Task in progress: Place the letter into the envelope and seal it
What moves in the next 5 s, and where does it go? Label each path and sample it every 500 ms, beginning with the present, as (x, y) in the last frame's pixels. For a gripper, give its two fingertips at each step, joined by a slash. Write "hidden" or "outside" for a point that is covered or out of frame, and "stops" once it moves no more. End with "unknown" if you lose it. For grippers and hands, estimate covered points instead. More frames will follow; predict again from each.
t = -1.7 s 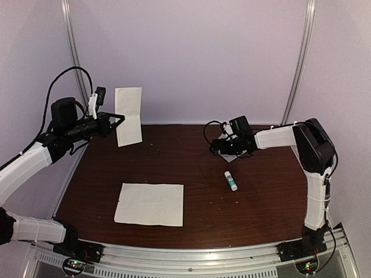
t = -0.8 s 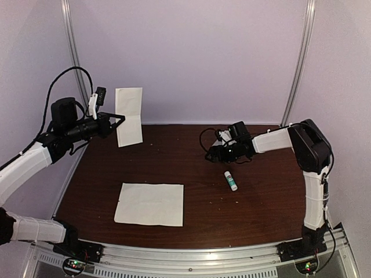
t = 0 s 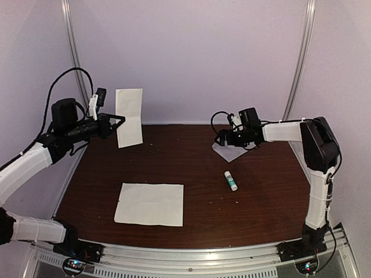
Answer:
large cream paper sheet: (150, 204) (150, 204) (150, 204) (150, 204) (150, 204) (150, 204) (150, 204) (150, 204) (150, 205) (146, 208) (141, 213)
lavender envelope: (232, 147) (231, 147) (227, 148) (215, 156) (197, 173) (197, 184) (198, 191) (197, 191) (198, 193) (198, 195) (194, 194)
robot's right gripper: (216, 140)/(232, 142) (221, 144)/(236, 146) (217, 146)/(231, 148) (203, 158)/(217, 158) (188, 178)/(200, 173) (190, 195)/(200, 188) (185, 175)/(201, 171) (177, 176)/(194, 174) (170, 182)/(185, 178) (167, 194)/(181, 189) (163, 199)/(179, 195)

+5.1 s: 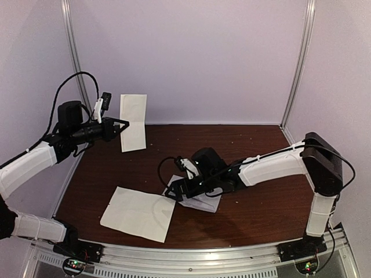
folded cream letter: (133, 123) (133, 123) (134, 124) (135, 126) (158, 157) (165, 173) (169, 184) (171, 191) (171, 191) (171, 193) (171, 197)
robot's left gripper: (128, 124)/(128, 124) (128, 124)/(128, 124) (129, 125)/(129, 125) (130, 126)/(130, 126) (154, 159)/(154, 159) (168, 183)/(168, 183) (166, 189)/(166, 189) (167, 191)/(167, 191) (167, 191)/(167, 191) (167, 191)/(167, 191) (166, 197)/(166, 197)
robot's right gripper: (166, 195)/(183, 190) (190, 210)/(207, 204) (184, 216)/(200, 212) (175, 214)/(191, 210) (199, 194)/(216, 194) (203, 199)/(220, 200) (196, 206)/(212, 207) (201, 201)/(218, 201) (201, 202)/(218, 203) (196, 205)/(212, 206) (197, 204)/(214, 204)

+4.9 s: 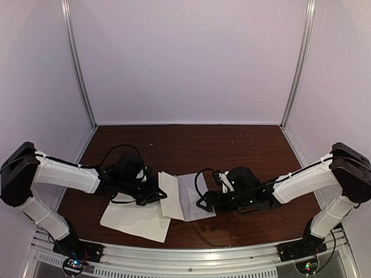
lavender envelope: (192, 197) (191, 197) (190, 197) (187, 197) (185, 197) (183, 196) (180, 195) (177, 195) (171, 195) stops
robot's left gripper: (166, 196)/(166, 196) (167, 198)/(167, 198) (165, 198)/(165, 198) (167, 198)/(167, 198) (168, 197)/(168, 197) (173, 195)/(173, 195) (177, 196)/(177, 196) (170, 194)/(179, 192) (161, 192)/(178, 189) (153, 184)/(172, 186) (156, 186)/(166, 187)
robot's right gripper: (197, 205)/(213, 205) (197, 200)/(215, 201) (193, 197)/(210, 198) (191, 197)/(206, 198) (190, 198)/(205, 199) (188, 198)/(203, 200) (188, 198)/(203, 200) (190, 198)/(206, 199) (192, 197)/(208, 198) (192, 197)/(208, 198) (189, 196)/(204, 197)

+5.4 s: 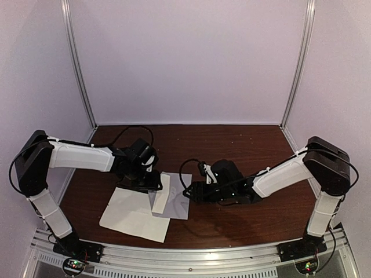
folded cream letter: (165, 195) (165, 195) (166, 195) (168, 196) (169, 197) (169, 197) (170, 197) (170, 197) (172, 197) (172, 197) (182, 196)
large cream paper sheet: (139, 214) (139, 214) (138, 214) (138, 214) (137, 215) (137, 216) (138, 218) (138, 219) (137, 219) (137, 219) (146, 215)
lavender envelope: (170, 195) (170, 195) (170, 195) (170, 195) (170, 196) (170, 196) (170, 196) (170, 196) (170, 196) (170, 196) (180, 195)
robot's left gripper: (154, 188)/(162, 188) (156, 192)/(162, 192) (159, 192)/(164, 192) (163, 193)/(167, 193) (162, 196)/(167, 196) (160, 203)/(166, 202) (161, 205)/(167, 204) (162, 206)/(169, 205) (164, 207)/(171, 206) (166, 207)/(172, 206) (178, 205)/(184, 203)
robot's right gripper: (183, 194)/(195, 195) (182, 195)/(191, 197) (182, 196)/(190, 197) (181, 195)/(189, 196) (181, 195)/(189, 196) (183, 198)/(192, 199) (180, 203)/(189, 205) (180, 203)/(188, 205) (180, 203)/(188, 204) (180, 203)/(188, 204) (192, 203)/(200, 204)

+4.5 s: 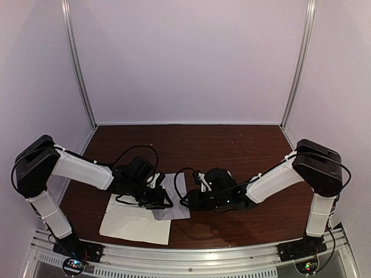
folded cream letter: (172, 197) (183, 196) (189, 195) (189, 195) hidden hidden hidden hidden hidden hidden hidden
large cream paper sheet: (137, 219) (147, 215) (152, 213) (152, 213) (152, 212) (151, 210) (151, 208) (152, 207) (151, 207) (151, 208) (146, 174)
lavender envelope: (170, 196) (181, 195) (187, 194) stops
robot's left gripper: (166, 207)/(173, 206) (179, 204)/(185, 203) (179, 187)/(190, 186) (137, 190)/(152, 188) (118, 201)/(135, 198) (123, 201)/(139, 197) (128, 205)/(141, 200) (132, 206)/(144, 202) (134, 206)/(140, 204) (136, 204)/(136, 204) (129, 176)/(129, 176)
robot's right gripper: (180, 203)/(188, 204) (193, 203)/(201, 204) (204, 192)/(214, 192) (182, 195)/(196, 192) (159, 222)/(176, 216) (153, 221)/(171, 216) (151, 218)/(168, 214) (151, 216)/(167, 213) (151, 216)/(167, 213) (151, 215)/(167, 213) (153, 201)/(172, 197)

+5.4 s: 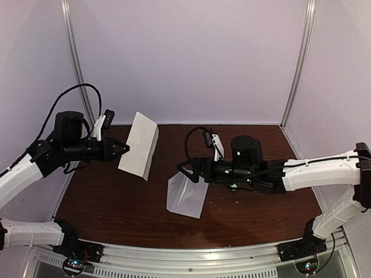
large cream paper sheet: (141, 146) (164, 138) (182, 138) (186, 141) (181, 141) (176, 138) (172, 136) (172, 142) (173, 144) (179, 146) (179, 150)
robot's left gripper: (129, 148)/(129, 148) (147, 140)/(147, 140) (161, 144)/(161, 144) (163, 143)/(163, 145) (166, 144)/(165, 148) (165, 140)/(165, 140) (164, 135)/(164, 135) (166, 141)/(166, 141) (166, 140)/(166, 143) (165, 142)/(166, 152) (167, 148)/(167, 151)
robot's right gripper: (178, 166)/(194, 165) (207, 151)/(213, 147) (204, 153)/(205, 150) (206, 147)/(206, 147) (205, 152)/(205, 152) (212, 148)/(214, 145) (183, 149)/(193, 142) (171, 151)/(174, 145) (173, 146)/(173, 146) (181, 148)/(181, 148) (180, 153)/(180, 153)

